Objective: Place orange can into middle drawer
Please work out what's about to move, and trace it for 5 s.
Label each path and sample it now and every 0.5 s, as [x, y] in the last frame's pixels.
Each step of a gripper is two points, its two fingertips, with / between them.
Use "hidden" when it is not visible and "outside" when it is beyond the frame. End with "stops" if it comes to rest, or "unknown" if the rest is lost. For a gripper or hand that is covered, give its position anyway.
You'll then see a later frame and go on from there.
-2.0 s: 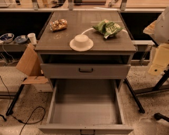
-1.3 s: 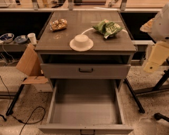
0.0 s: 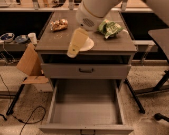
robot gripper: [71, 56]/[74, 52] [60, 50]/[63, 47] [58, 48]/[62, 44] [55, 43]/[58, 39] [51, 36]/[54, 32] [50, 32]/[52, 26] [49, 30]/[51, 24] [47, 30]/[50, 23] [43, 29]/[48, 22] [40, 29]/[47, 21] [40, 29]/[48, 20]

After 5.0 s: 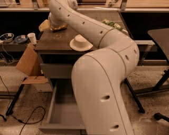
orange can: [59, 25] [59, 25] [59, 25] [59, 25] [59, 25] [59, 22] [58, 17] [53, 5] [49, 1] [52, 27] [58, 54]
robot gripper: [40, 29]/[48, 20] [42, 28]/[52, 20] [44, 27]/[54, 19] [46, 28]/[54, 20] [49, 28]/[55, 21] [50, 24]/[55, 18] [50, 19]/[55, 13] [45, 6]/[50, 3] [42, 2]/[45, 0] [45, 32]/[46, 24] [52, 60]/[52, 52]

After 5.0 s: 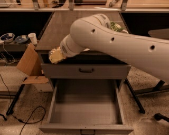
orange can: [58, 54] [58, 68] [58, 81] [58, 92] [57, 95] [58, 97] [58, 99] [58, 101] [60, 103] [61, 103] [63, 104]
robot gripper: [52, 60]/[52, 52] [52, 74]/[53, 66] [53, 88]/[53, 80] [53, 99]/[54, 91] [53, 102]/[54, 95] [53, 103]/[54, 96] [53, 104]/[54, 97] [54, 107]/[55, 100] [55, 108]/[56, 101] [57, 108]/[57, 102] [58, 108]/[59, 103]

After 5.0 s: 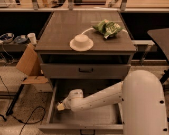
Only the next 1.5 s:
orange can: [63, 104] [64, 104] [65, 107] [66, 110]

